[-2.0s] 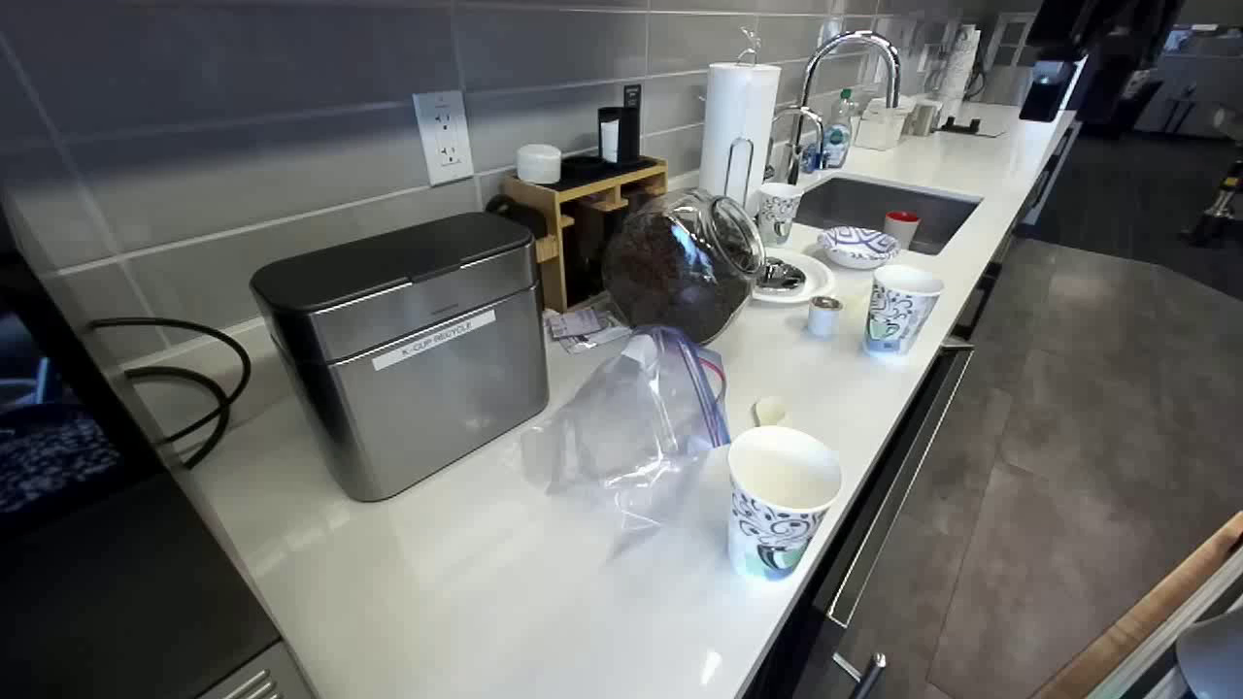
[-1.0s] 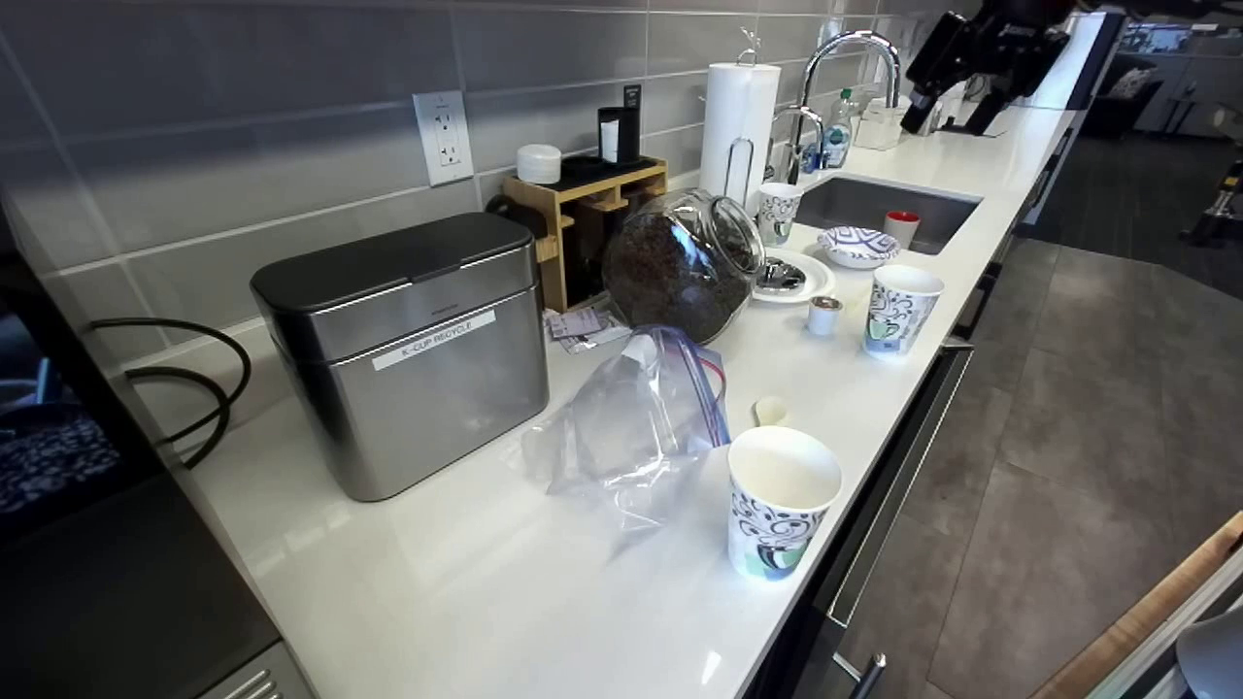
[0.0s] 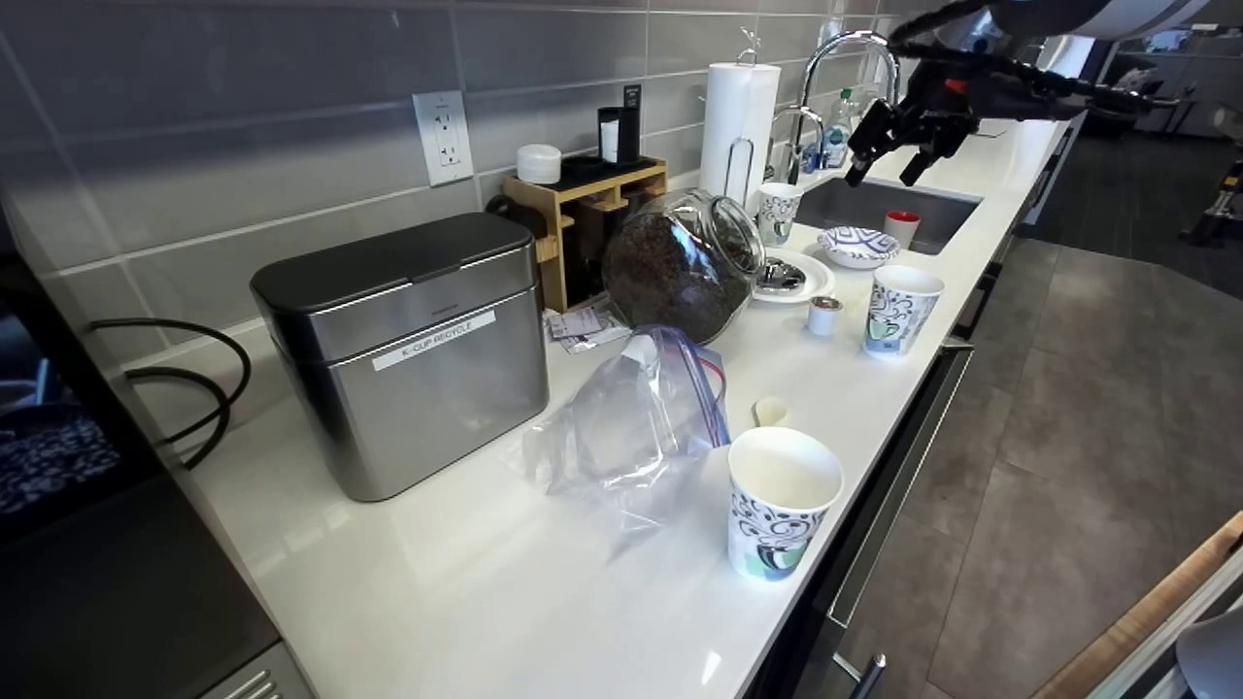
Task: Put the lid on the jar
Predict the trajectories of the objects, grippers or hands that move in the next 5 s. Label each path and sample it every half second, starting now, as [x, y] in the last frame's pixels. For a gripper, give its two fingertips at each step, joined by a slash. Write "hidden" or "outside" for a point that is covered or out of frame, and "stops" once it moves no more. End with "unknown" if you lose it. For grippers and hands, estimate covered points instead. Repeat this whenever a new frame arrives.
gripper: [902, 181]/[852, 184] [868, 197]/[826, 205] [867, 196]/[824, 205] [846, 211]/[807, 220] [834, 225]/[799, 233] [817, 231]/[783, 240] [795, 237]/[762, 247] [787, 246]/[755, 256] [781, 252]/[749, 263] stops

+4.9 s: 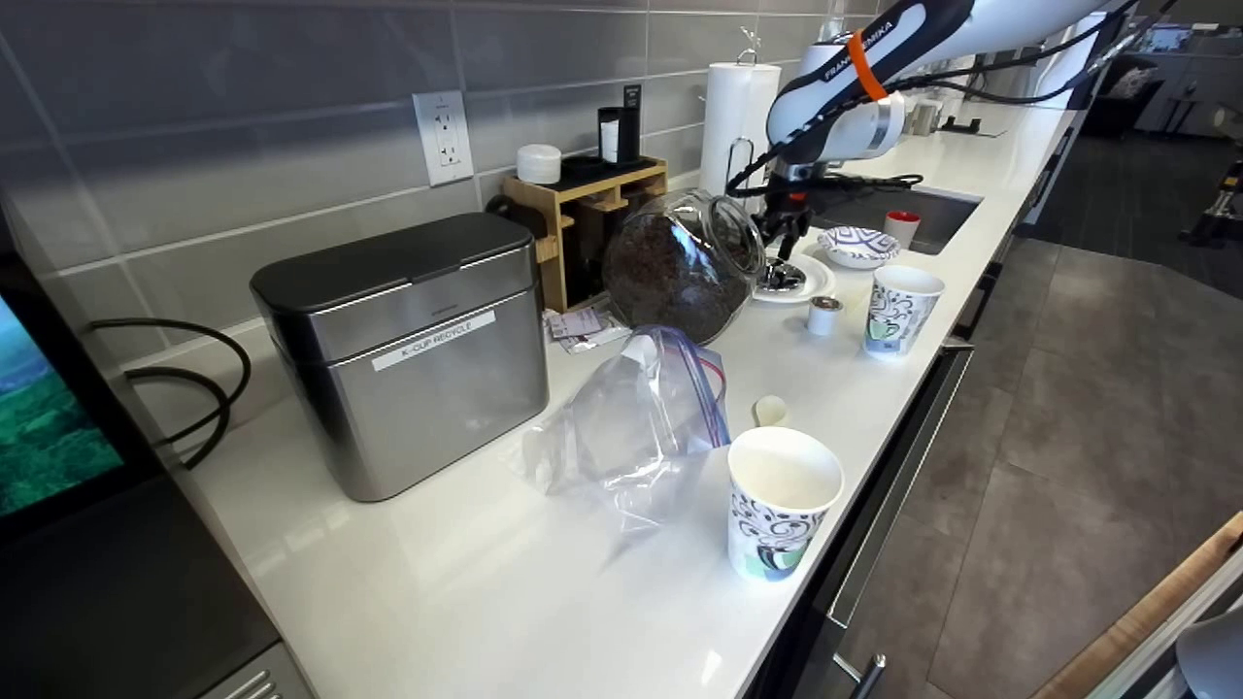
shiny metal jar lid: [775, 276] [775, 276] [775, 273] [786, 253] [797, 227] [800, 202] [785, 194] [769, 187] [759, 184] [763, 192] [767, 199]
gripper: [781, 258]/[751, 270] [777, 266]/[758, 275] [774, 266]/[760, 273] [786, 244]/[771, 250] [807, 215]/[791, 222] [814, 190]/[796, 196] [802, 185]/[783, 190] [802, 183]/[782, 188] [763, 170]/[745, 175] [780, 180]/[764, 186] [779, 188]/[763, 196]

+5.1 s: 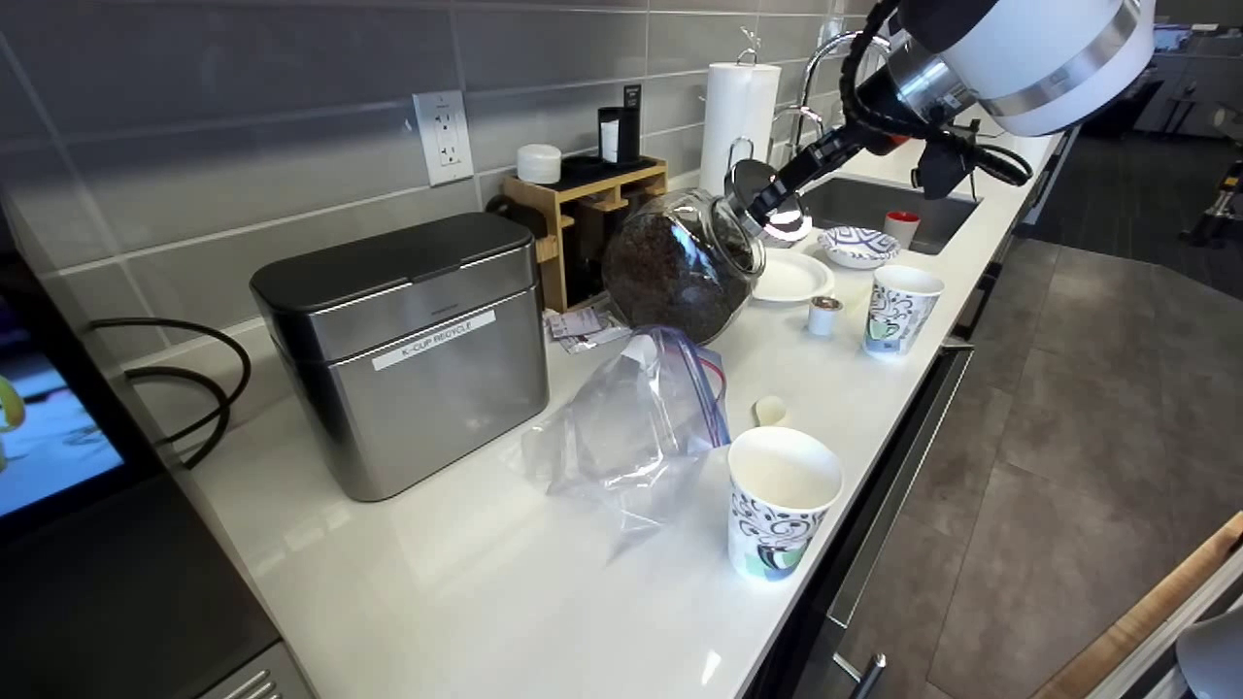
shiny metal jar lid: [769, 202] [769, 210] [771, 216] [760, 214] [754, 225] [744, 227] [739, 233] stops
gripper: [779, 191]/[764, 199] [782, 199]/[767, 207] [782, 204]/[768, 213] [772, 201]/[758, 209] [767, 214]/[753, 223] [756, 214]/[742, 223] [753, 227]/[739, 236] [753, 226]/[735, 238] [764, 223]/[734, 244] [762, 221]/[734, 241] [767, 215]/[743, 238]

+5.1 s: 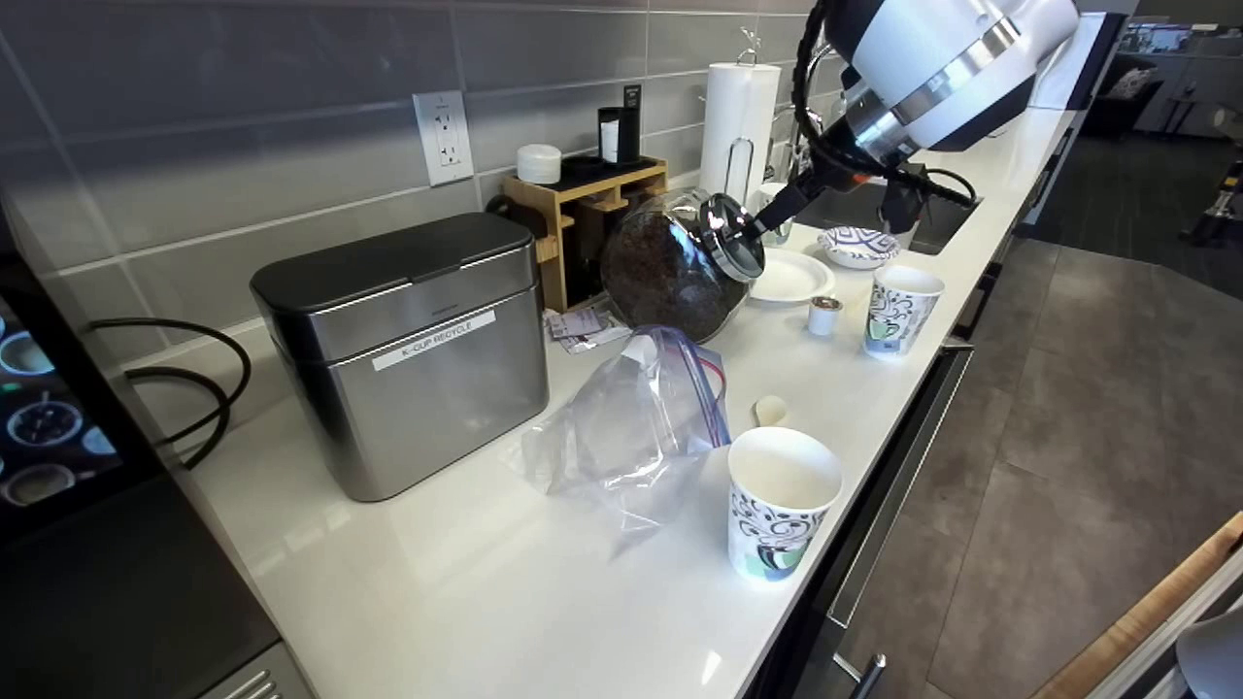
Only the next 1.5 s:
gripper: [769, 214]/[745, 236] [775, 204]/[752, 227] [785, 212]/[764, 230] [803, 183]/[781, 194]

